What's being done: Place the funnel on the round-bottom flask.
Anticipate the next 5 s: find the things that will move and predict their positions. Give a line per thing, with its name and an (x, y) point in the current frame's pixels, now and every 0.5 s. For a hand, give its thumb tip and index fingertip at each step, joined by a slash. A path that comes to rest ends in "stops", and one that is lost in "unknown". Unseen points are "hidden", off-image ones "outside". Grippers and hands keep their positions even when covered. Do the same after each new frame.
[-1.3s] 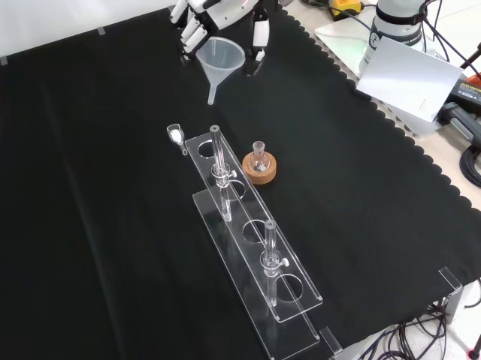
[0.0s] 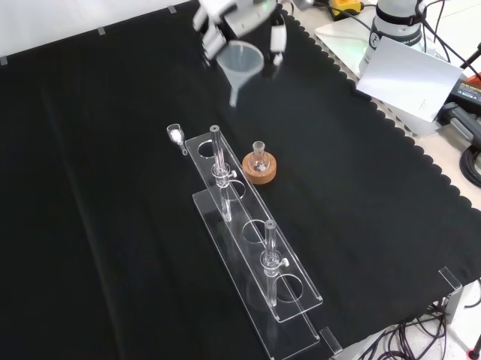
translucent plastic funnel: (239, 66) (253, 88) (265, 107) (263, 109) (261, 110) (260, 114) (258, 120) (255, 123) (256, 126) stops
white five-fingered robot hand: (271, 74)/(208, 62) (284, 94)/(224, 89) (295, 111)/(236, 111) (293, 113)/(235, 113) (291, 114)/(233, 114) (290, 119)/(233, 119) (287, 124)/(230, 124) (283, 127)/(228, 128) (285, 130)/(230, 130) stops

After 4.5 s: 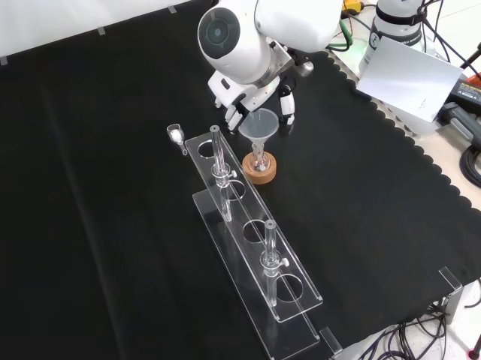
white five-fingered robot hand: (287, 132)/(232, 133) (287, 132)/(232, 133) (287, 132)/(232, 133) (288, 133)/(231, 133) (287, 132)/(231, 133) (287, 132)/(231, 133) (287, 132)/(231, 133) (288, 131)/(231, 132) (288, 130)/(231, 130) (289, 129)/(230, 129) (290, 125)/(228, 123)

